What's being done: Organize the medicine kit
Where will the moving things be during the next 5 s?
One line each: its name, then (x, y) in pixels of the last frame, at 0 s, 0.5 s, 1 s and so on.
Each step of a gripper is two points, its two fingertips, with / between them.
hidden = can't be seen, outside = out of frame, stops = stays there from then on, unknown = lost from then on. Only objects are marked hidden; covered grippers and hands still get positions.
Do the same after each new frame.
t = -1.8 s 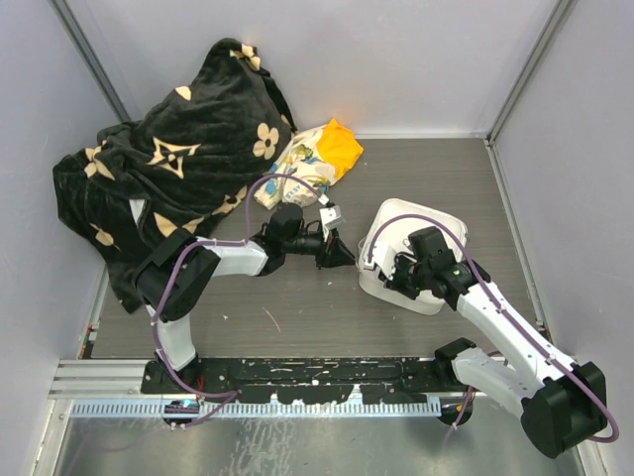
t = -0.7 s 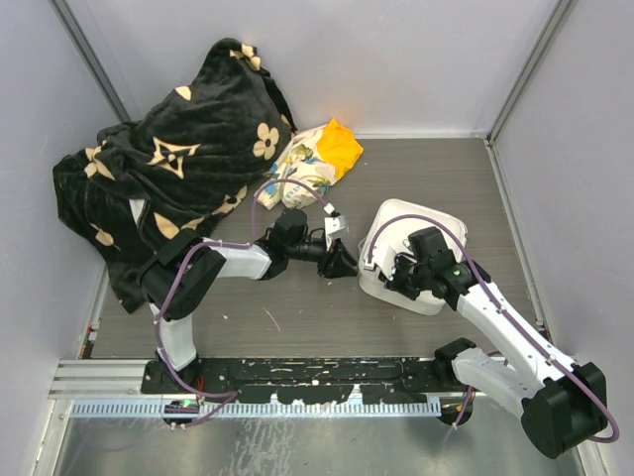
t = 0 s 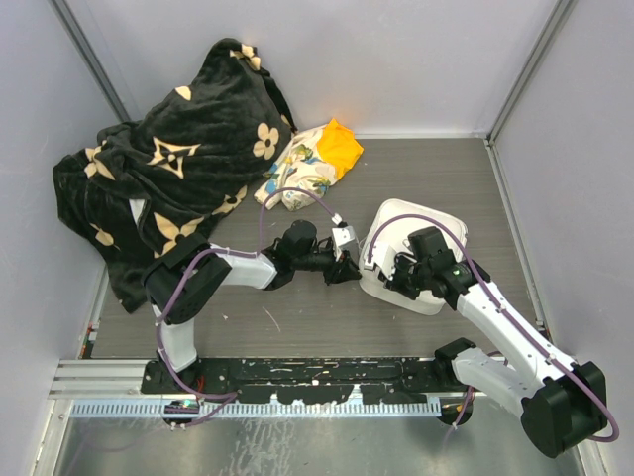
white medicine kit case: (412, 257) (411, 256) (411, 255) (410, 254) (409, 256) (407, 257) (403, 258) (399, 255) (399, 251) stops
left gripper: (362, 275)/(360, 278) (359, 273)/(357, 276) (357, 270)/(355, 274) (356, 270)/(354, 274) (356, 276)/(354, 279) (355, 279)/(353, 282) (354, 285)/(352, 288) (350, 281)/(348, 285) (345, 271)/(344, 275) (344, 261)/(342, 265) (347, 251)/(345, 255)

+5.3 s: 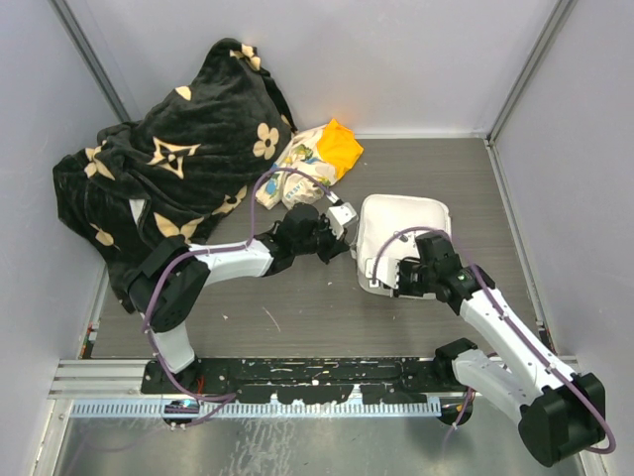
left gripper: (351, 246)/(349, 250) (347, 252)/(345, 255) (343, 255)/(341, 258) (348, 257)/(346, 260) (348, 245)/(346, 248) (346, 229)/(344, 232) (341, 233)/(339, 236) (335, 244)/(333, 247) (332, 250)/(330, 253) (339, 249)/(337, 252) (340, 247)/(340, 253)
right gripper: (382, 288)/(383, 279) (382, 291)/(386, 280) (357, 282)/(361, 273) (365, 286)/(368, 278) (378, 289)/(381, 281) (391, 291)/(392, 283) (380, 284)/(382, 276) (362, 274)/(365, 267) (354, 267)/(358, 260) (373, 278)/(376, 271) (385, 283)/(387, 276)

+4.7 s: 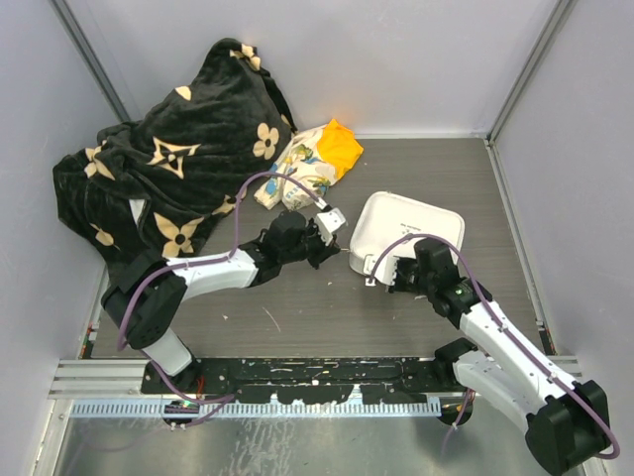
white medicine kit case: (406, 242) (411, 243) (414, 243) (414, 244) (414, 244) (414, 244) (414, 244) (415, 244) stops
left gripper: (342, 248)/(340, 251) (339, 245)/(340, 256) (342, 246)/(346, 263) (354, 253)/(360, 273) (357, 254)/(359, 267) (357, 257)/(356, 262) (353, 249)/(359, 265) (355, 250)/(360, 264) (357, 251)/(361, 264) stops

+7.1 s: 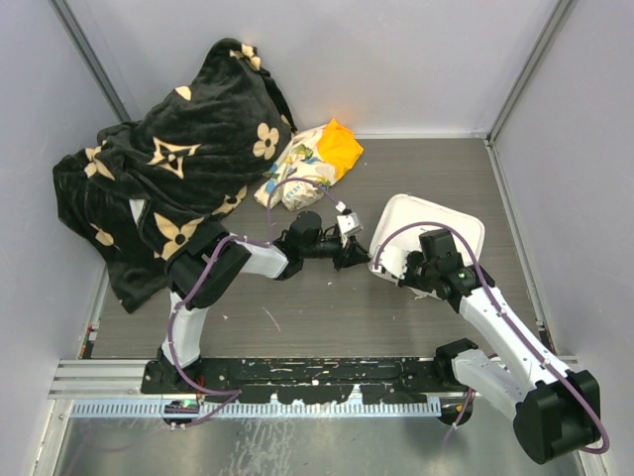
white medicine kit case: (426, 246) (426, 246) (428, 247) (429, 248) (426, 249) (424, 249) (424, 249) (424, 249) (423, 249) (416, 246) (409, 243)
left gripper: (371, 257)/(369, 261) (368, 256)/(366, 260) (367, 249)/(365, 253) (363, 240)/(362, 245) (352, 241)/(354, 254) (350, 243)/(353, 258) (357, 247)/(358, 258) (363, 250)/(363, 259) (369, 254)/(367, 259) (360, 253)/(359, 260) (351, 252)/(351, 261)
right gripper: (394, 281)/(396, 274) (393, 281)/(395, 274) (394, 284)/(396, 277) (396, 288)/(398, 281) (397, 290)/(399, 283) (397, 290)/(399, 283) (396, 290)/(398, 283) (396, 289)/(398, 282) (395, 289)/(397, 281) (388, 290)/(392, 271) (381, 291)/(387, 261)

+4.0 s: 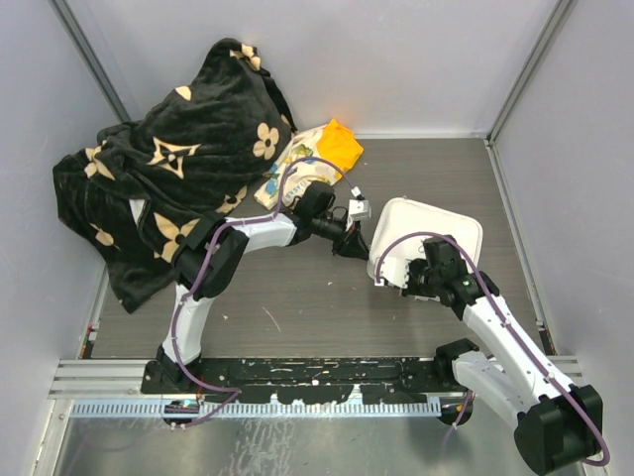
white medicine kit case: (424, 249) (417, 246) (410, 243) (403, 240) (398, 238) (399, 240) (401, 241) (407, 244) (412, 245) (414, 245) (417, 246)
left gripper: (369, 254)/(368, 259) (361, 253)/(360, 260) (352, 252)/(352, 261) (343, 251)/(344, 262) (337, 248)/(339, 262) (333, 238)/(338, 260) (334, 234)/(341, 259) (350, 245)/(354, 267) (359, 257)/(360, 269) (360, 256)/(358, 261) (355, 235)/(353, 239)
right gripper: (395, 289)/(397, 282) (388, 290)/(392, 272) (382, 291)/(387, 261) (375, 292)/(382, 251) (371, 291)/(378, 248) (371, 286)/(374, 263) (373, 282)/(374, 274) (382, 285)/(383, 277) (386, 287)/(387, 279) stops

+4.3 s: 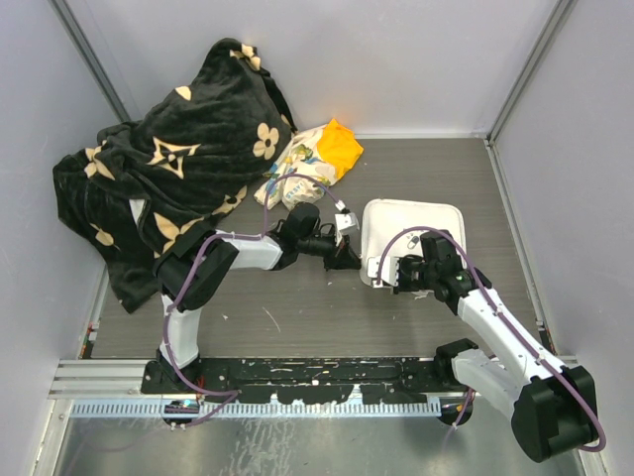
white medicine kit case: (413, 245) (416, 246) (419, 247) (420, 248) (421, 249) (414, 250) (406, 250) (398, 251) (390, 251) stops
left gripper: (362, 263)/(360, 268) (357, 243)/(355, 248) (352, 222)/(350, 226) (362, 201)/(364, 219) (377, 180)/(383, 215) (367, 195)/(372, 230) (355, 211)/(359, 246) (344, 228)/(346, 262) (332, 245)/(334, 278) (327, 254)/(334, 287) (331, 253)/(354, 285)
right gripper: (386, 287)/(387, 279) (388, 287)/(389, 280) (389, 288)/(390, 280) (388, 283)/(400, 260) (386, 275)/(413, 234) (389, 261)/(413, 227) (391, 247)/(413, 220) (394, 232)/(413, 214) (397, 217)/(413, 207) (400, 219)/(415, 213) (406, 246)/(419, 238)

